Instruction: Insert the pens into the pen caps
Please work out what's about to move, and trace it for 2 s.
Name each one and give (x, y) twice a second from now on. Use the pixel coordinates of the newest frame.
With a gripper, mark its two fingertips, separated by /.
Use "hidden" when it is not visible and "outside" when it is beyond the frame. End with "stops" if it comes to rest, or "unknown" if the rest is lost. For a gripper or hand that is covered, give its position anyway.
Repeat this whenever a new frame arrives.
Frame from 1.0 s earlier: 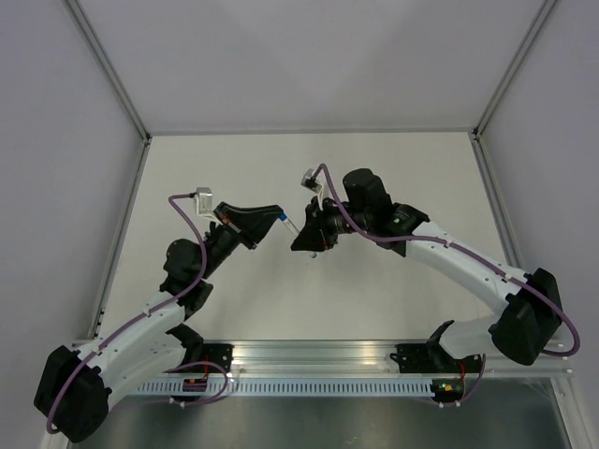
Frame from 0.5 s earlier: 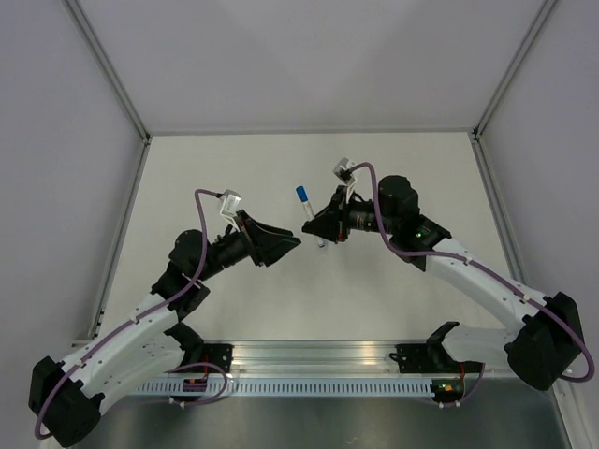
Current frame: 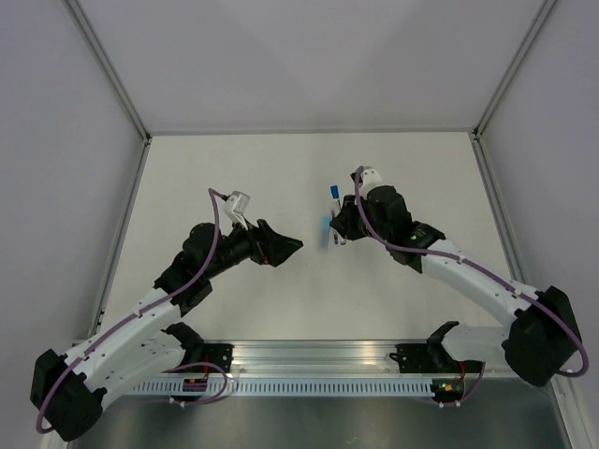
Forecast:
white marker with blue cap: (339, 214) (354, 230) (348, 229) stops
robot's left gripper: (281, 236)/(301, 242) (259, 238)/(284, 239) (249, 236)/(275, 237) (253, 238)/(278, 241) (249, 237)/(272, 246)
robot's right gripper: (333, 222)/(336, 222) (352, 234)/(355, 234) (348, 231)/(360, 231) (346, 221)/(375, 222) (363, 227)/(391, 228)

